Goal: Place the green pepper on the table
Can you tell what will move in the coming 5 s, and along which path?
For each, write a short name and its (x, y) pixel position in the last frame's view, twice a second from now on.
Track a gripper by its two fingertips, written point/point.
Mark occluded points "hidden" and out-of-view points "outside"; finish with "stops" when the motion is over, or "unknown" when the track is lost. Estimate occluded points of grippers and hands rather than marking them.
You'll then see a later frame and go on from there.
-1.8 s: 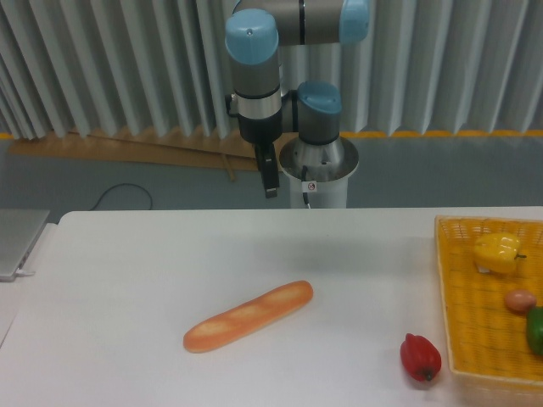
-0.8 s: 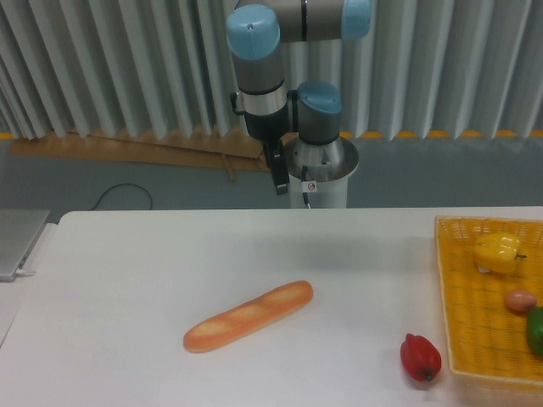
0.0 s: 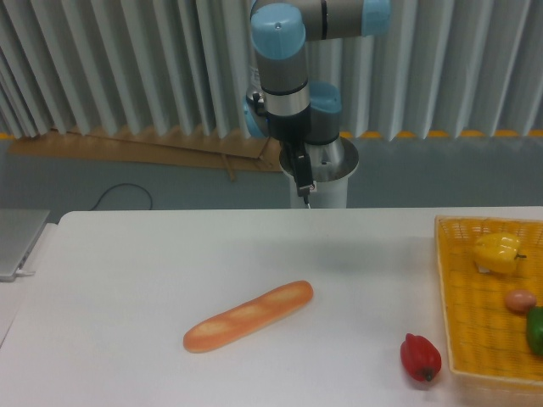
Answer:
gripper: (305, 194)/(293, 165) (327, 194)/(315, 164) (355, 195)/(344, 164) (400, 209)/(389, 177) (450, 221)/(429, 189) (516, 218)/(484, 189) (528, 243)/(496, 213) outside/(521, 254) outside/(537, 277) outside outside

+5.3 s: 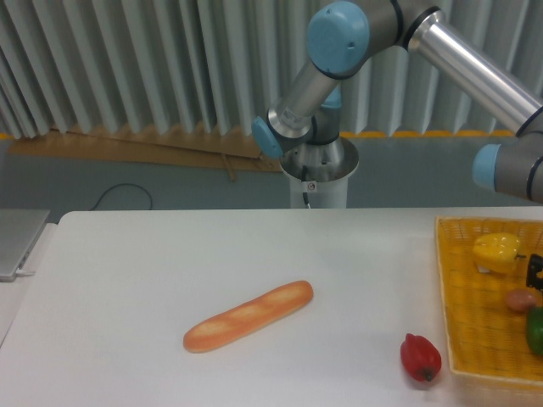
green bell pepper: (541, 331) (541, 331) (541, 331) (541, 331) (541, 331) (541, 331) (541, 325) (527, 317) (478, 303) (416, 287) (377, 279)
gripper: outside outside/(528, 318) outside/(528, 323) outside/(531, 323) outside/(531, 327) outside/(536, 329) outside/(535, 326) outside/(513, 314) (496, 312)/(458, 300) (431, 294)/(399, 277) (390, 288)/(360, 268)

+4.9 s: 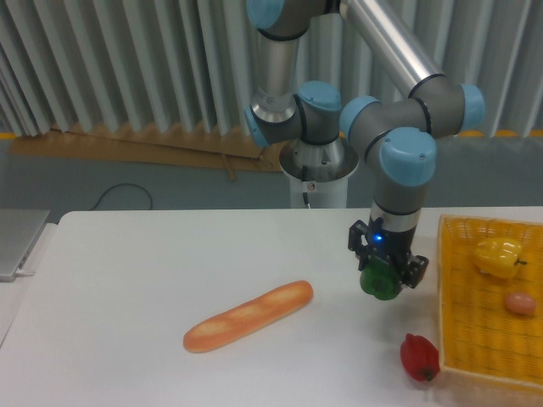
green bell pepper: (382, 279) (341, 283) (313, 284) (296, 283) (310, 298) (321, 317) (324, 326) stops
gripper: (394, 287)/(364, 268) (353, 296)/(328, 275) (325, 296)/(302, 273) (304, 297)/(283, 274) (319, 313)/(297, 290) (334, 332)/(311, 309) (336, 341)/(312, 319) (343, 340)/(311, 313) (342, 339)/(310, 311) (352, 301)/(317, 278) (341, 280)/(312, 254)

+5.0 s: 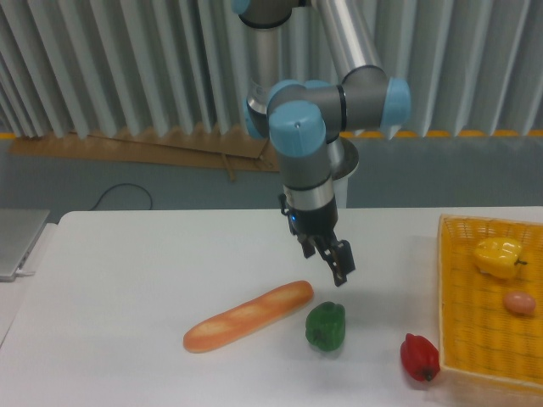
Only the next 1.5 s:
gripper: (341, 280)/(312, 254) (320, 254)/(313, 220) (310, 227)/(306, 193) (302, 218)/(297, 185)

